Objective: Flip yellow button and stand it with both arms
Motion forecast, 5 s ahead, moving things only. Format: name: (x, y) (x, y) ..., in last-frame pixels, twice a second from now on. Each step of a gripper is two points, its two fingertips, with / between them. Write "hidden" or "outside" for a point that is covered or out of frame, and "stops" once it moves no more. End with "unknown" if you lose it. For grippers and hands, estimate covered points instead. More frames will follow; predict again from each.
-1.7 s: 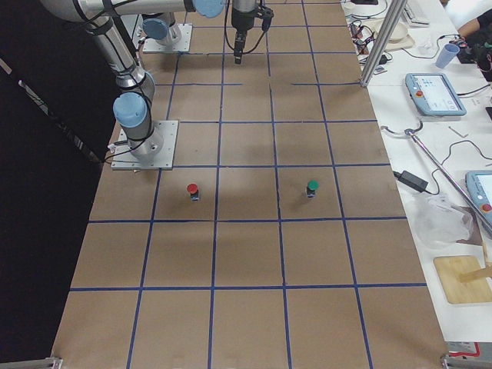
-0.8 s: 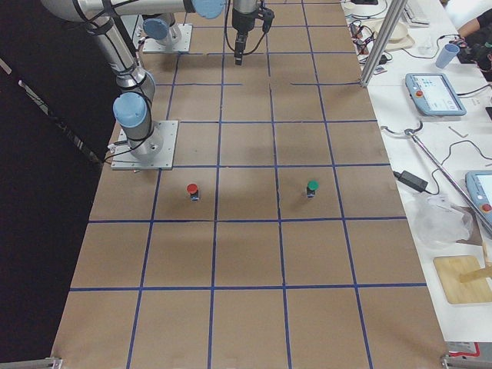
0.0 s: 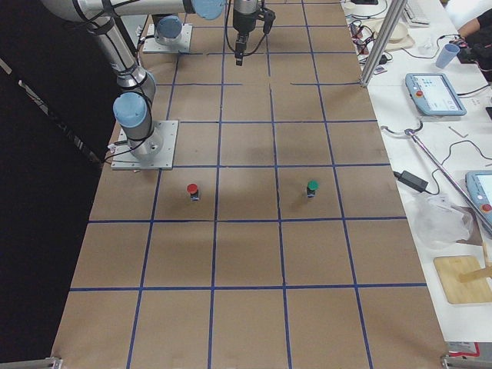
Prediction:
robot's left gripper: outside outside outside outside outside outside/(245, 2) outside/(247, 2) outside/(247, 2) outside/(250, 1) outside outside

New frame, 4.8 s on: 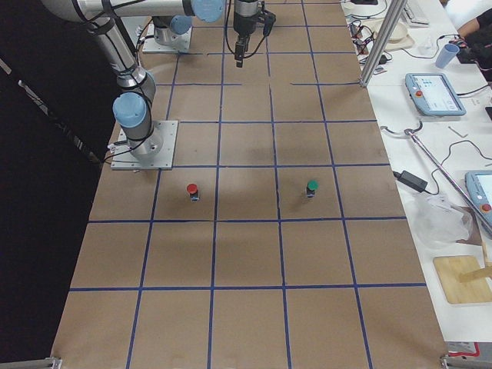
robot's left gripper: outside (248, 2)/(245, 2) (252, 10)/(250, 9) (255, 10)/(255, 6) (253, 9)/(254, 2) (254, 5)/outside (252, 3)/outside outside stops
robot's right gripper: (245, 52)/(240, 67) (249, 51)/(240, 67) (255, 38)/(238, 54) (260, 20)/(239, 32) (267, 14)/(243, 20) (266, 14)/(241, 13) (266, 13)/(242, 11) (267, 8)/(243, 5) (265, 4)/(241, 1) (262, 0)/outside outside

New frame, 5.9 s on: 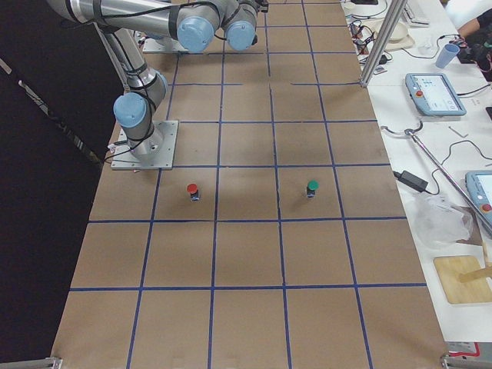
yellow push button: hidden hidden hidden hidden hidden hidden hidden (238, 93) (244, 119) (250, 146) (253, 165)
robot's left gripper: outside outside outside outside outside (260, 10)/outside (261, 8)/(262, 10) outside outside outside outside
robot's right gripper: outside outside outside outside outside (255, 20)/(244, 23) (239, 56)/(232, 64) (242, 86)/(241, 95) (249, 112)/(253, 121) (248, 140)/(256, 146) (249, 167)/(259, 172)

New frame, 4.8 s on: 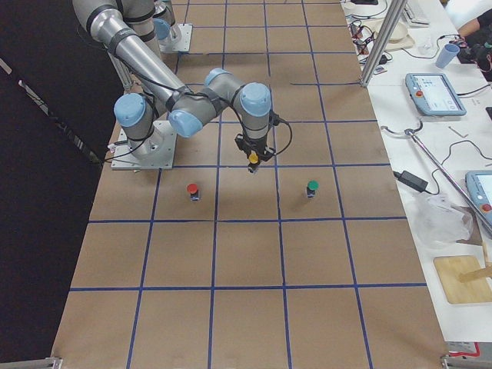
yellow push button: (253, 162) (253, 170) (253, 178) (253, 183) stops
robot's right gripper: (249, 157)/(259, 162) (250, 174)/(260, 178) (248, 177)/(258, 180) (248, 179)/(258, 182) (247, 181)/(257, 183) (247, 181)/(257, 183) (246, 181)/(258, 184) (243, 180)/(263, 184) (245, 170)/(267, 177) (252, 131)/(267, 147) (258, 93)/(259, 111)

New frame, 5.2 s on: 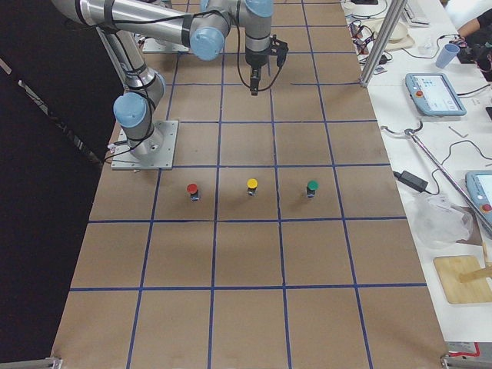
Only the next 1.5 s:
robot's right gripper: (257, 78)/(254, 95) (247, 56)/(242, 71) stops

